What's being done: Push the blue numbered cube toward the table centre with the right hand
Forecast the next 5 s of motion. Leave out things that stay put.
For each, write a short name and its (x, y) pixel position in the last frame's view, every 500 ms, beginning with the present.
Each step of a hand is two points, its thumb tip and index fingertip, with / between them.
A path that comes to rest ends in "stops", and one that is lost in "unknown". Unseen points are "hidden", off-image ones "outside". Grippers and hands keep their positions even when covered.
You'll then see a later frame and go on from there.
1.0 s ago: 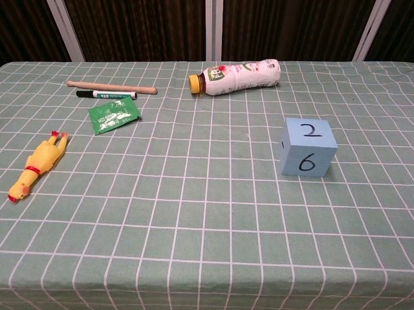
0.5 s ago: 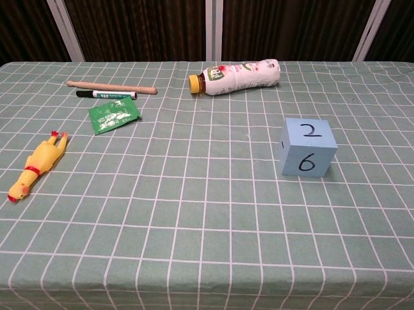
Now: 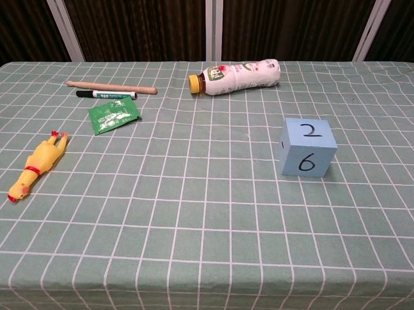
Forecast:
blue numbered cube: (307, 147) (307, 147) (307, 147) (297, 144) (285, 140) (273, 135) (261, 141) (254, 145) (252, 151) (258, 161) (265, 165)
right robot hand: outside (413, 158)/(392, 117) (413, 172)/(353, 136) (396, 160)/(325, 130) (370, 143)/(301, 119) (343, 126)/(278, 110) (314, 127)/(252, 116) (299, 133)/(236, 124) (294, 141)/(228, 134) (297, 152)/(230, 152) (298, 154)/(236, 161)

